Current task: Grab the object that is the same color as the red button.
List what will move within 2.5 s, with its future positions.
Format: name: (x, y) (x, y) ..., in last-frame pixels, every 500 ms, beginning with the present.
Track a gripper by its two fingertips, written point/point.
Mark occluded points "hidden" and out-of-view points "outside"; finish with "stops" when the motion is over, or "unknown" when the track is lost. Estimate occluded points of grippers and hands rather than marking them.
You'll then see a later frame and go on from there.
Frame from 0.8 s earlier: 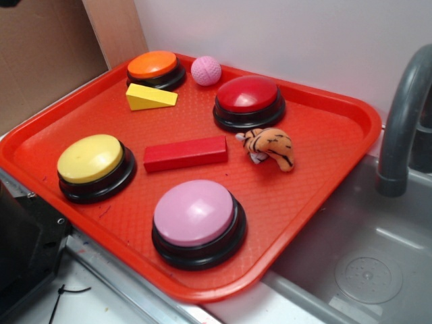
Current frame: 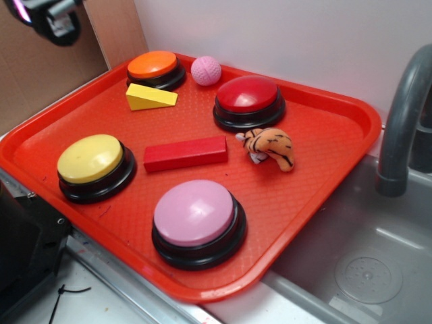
robot's right gripper: (43, 25)/(72, 37) (136, 73)/(156, 97) (171, 101)/(187, 130) (188, 127)/(200, 158) (197, 145)/(208, 175) (182, 146)/(193, 169)

